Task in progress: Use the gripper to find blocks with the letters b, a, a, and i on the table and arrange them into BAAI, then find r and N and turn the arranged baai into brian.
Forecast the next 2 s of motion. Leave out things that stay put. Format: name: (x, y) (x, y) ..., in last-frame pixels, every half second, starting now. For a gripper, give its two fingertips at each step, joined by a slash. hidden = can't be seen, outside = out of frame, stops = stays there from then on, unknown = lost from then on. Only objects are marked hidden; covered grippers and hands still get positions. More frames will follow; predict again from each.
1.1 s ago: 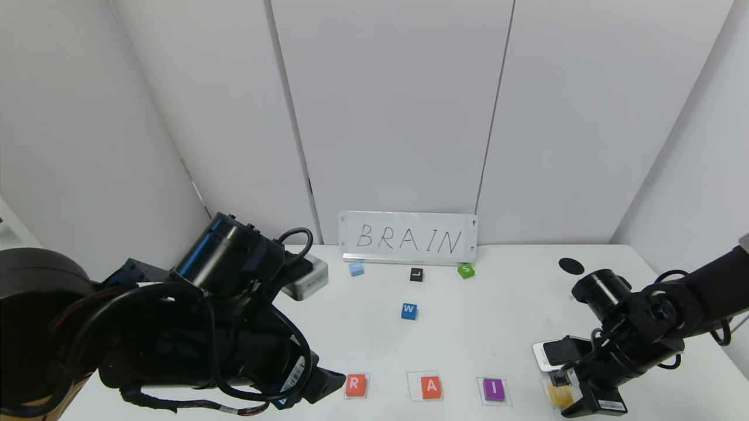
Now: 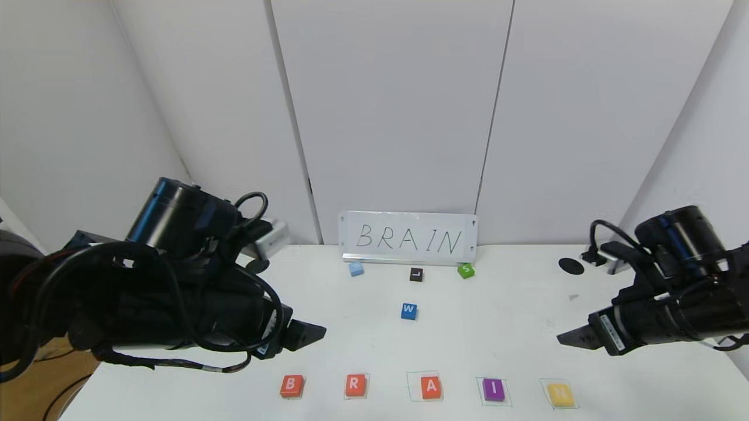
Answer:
robot's left gripper: (266, 308)/(321, 333) (144, 294)/(215, 299) (12, 303)/(93, 326) outside outside
robot's right gripper: (567, 346)/(612, 329) (645, 271)/(710, 270) outside outside outside

